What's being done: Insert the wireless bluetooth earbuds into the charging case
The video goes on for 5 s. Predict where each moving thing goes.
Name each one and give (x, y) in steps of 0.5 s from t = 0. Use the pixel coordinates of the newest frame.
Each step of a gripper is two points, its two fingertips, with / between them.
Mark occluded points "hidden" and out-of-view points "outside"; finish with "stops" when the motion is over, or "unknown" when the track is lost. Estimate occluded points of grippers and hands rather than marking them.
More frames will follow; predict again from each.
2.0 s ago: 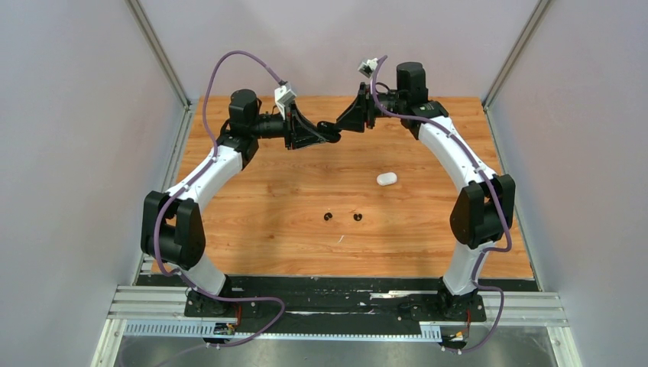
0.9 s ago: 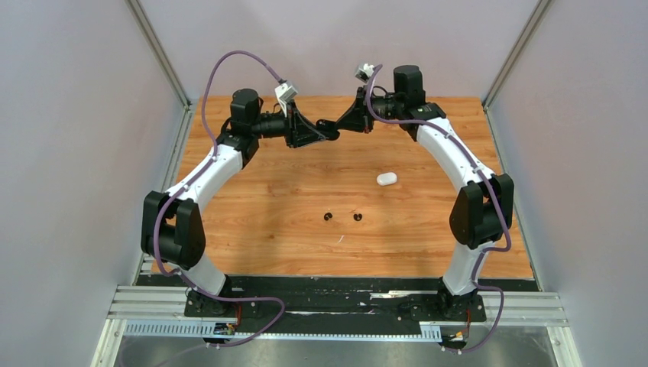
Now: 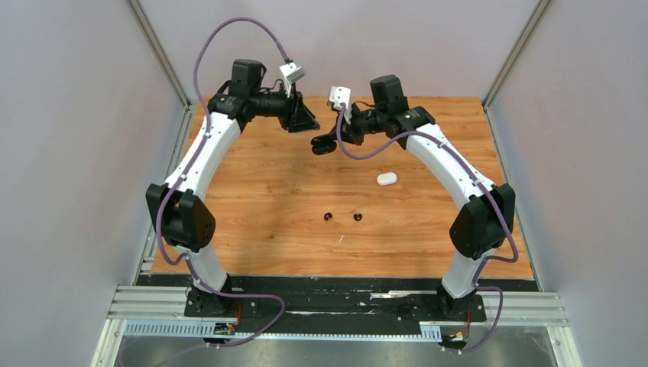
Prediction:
black charging case: (323, 145) (323, 148) (321, 150) (319, 151) (319, 152) (319, 152) (319, 152) (319, 151) (314, 151) stops
robot's left gripper: (316, 118)/(320, 126) (318, 131)/(322, 137) (321, 139)/(324, 144) (321, 142)/(323, 144) (323, 144)/(324, 147) (322, 141)/(324, 144) (322, 144)/(323, 146) (321, 144)/(322, 145) (315, 144)/(316, 146) stops
robot's right gripper: (331, 136)/(331, 135) (330, 140)/(331, 139) (328, 141)/(328, 140) (327, 142)/(327, 141) (326, 143)/(326, 141) (326, 142)/(326, 141) (326, 142)/(326, 141) (328, 142)/(330, 134) (366, 161)/(370, 146) (363, 214)/(363, 206) (364, 228)/(362, 220)

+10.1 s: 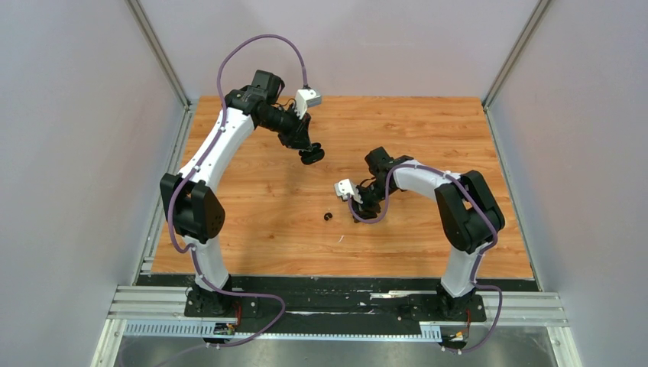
black earbud: (356, 219) (358, 221) (357, 217) (356, 210) (355, 208) (354, 207) (354, 207) (354, 207) (354, 207) (354, 207) (354, 202)
robot's right gripper: (354, 222)/(352, 214) (357, 226)/(354, 217) (355, 216)/(352, 208) (354, 214)/(352, 210) (354, 212)/(353, 208) stops

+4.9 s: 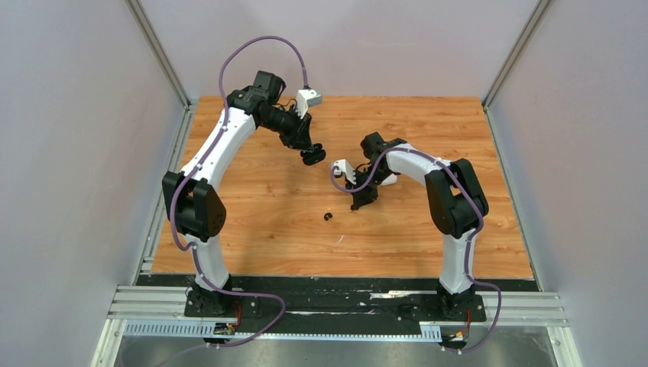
black charging case: (313, 155) (317, 157) (328, 158) (331, 157) (331, 158) (331, 159) (330, 160) (330, 161) (330, 162) (326, 162) (306, 154)
black earbud: (354, 207) (351, 168) (344, 144) hidden hidden hidden hidden hidden hidden hidden hidden
robot's left gripper: (313, 148)/(314, 150) (315, 150)/(315, 151) (331, 153)/(331, 154) (332, 149)/(333, 151) (333, 150)/(334, 152) (333, 151)/(333, 153) (333, 152)/(333, 154) (333, 155)/(333, 157) (333, 155)/(333, 157) (331, 155)/(331, 157) (306, 145)/(306, 146)
robot's right gripper: (354, 208)/(354, 206) (355, 184)/(355, 183) (342, 149)/(342, 148) (339, 160)/(339, 158) (338, 159)/(338, 158) (338, 159)/(338, 158) (337, 160)/(337, 158) (336, 163)/(335, 159) (340, 166)/(339, 156) (354, 170)/(355, 160) (345, 198)/(345, 193)

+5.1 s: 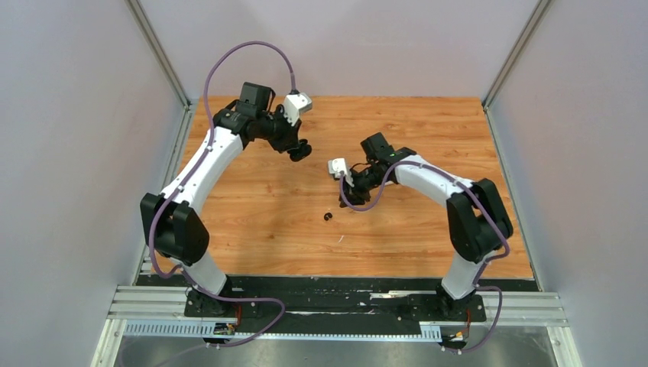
black charging case: (300, 151) (296, 153) (296, 154) (296, 154) (296, 154) (297, 154) (297, 154) (297, 154) (299, 155) (310, 152) (324, 149)
black earbud: (328, 216) (328, 216) (328, 216) (328, 216) (328, 216) (328, 216) (328, 217) (329, 218) (334, 201) (335, 171) (328, 151)
robot's left gripper: (299, 144)/(300, 145) (295, 146)/(296, 148) (294, 146)/(295, 148) (294, 146)/(295, 148) (294, 146)/(295, 148) (294, 146)/(295, 148) (295, 146)/(296, 148) (295, 146)/(296, 148) (295, 146)/(296, 148) (307, 144)/(308, 146) (326, 143)/(327, 145)
robot's right gripper: (340, 206)/(339, 201) (329, 207)/(327, 201) (328, 214)/(326, 207) (330, 216)/(328, 209) (327, 210)/(325, 204) (327, 213)/(325, 207) (327, 216)/(325, 211) (328, 219)/(327, 215) (329, 215)/(328, 214) (341, 164)/(341, 162) (324, 154)/(323, 153)

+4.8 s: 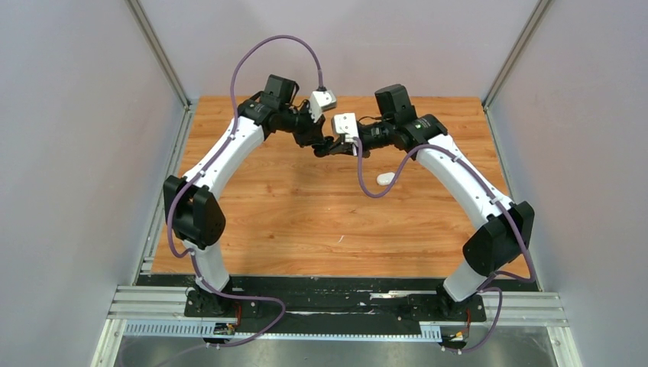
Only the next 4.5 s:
black charging case: (323, 147) (326, 154) (327, 155) (327, 155) (327, 155) (326, 154) (326, 153) (330, 149) (334, 144) (338, 140)
robot's left gripper: (323, 139)/(324, 141) (328, 147)/(328, 148) (328, 147)/(329, 149) (328, 147)/(329, 148) (327, 147)/(328, 148) (327, 146)/(328, 148) (327, 145)/(327, 147) (328, 143)/(328, 145) (334, 134)/(334, 136) (338, 131)/(339, 134)
robot's right gripper: (329, 153)/(329, 151) (320, 153)/(319, 151) (319, 153)/(319, 152) (319, 156)/(319, 155) (321, 157)/(320, 156) (320, 160)/(318, 153) (325, 155)/(324, 145) (354, 154)/(359, 141) (342, 158)/(343, 148) (339, 154)/(339, 145)

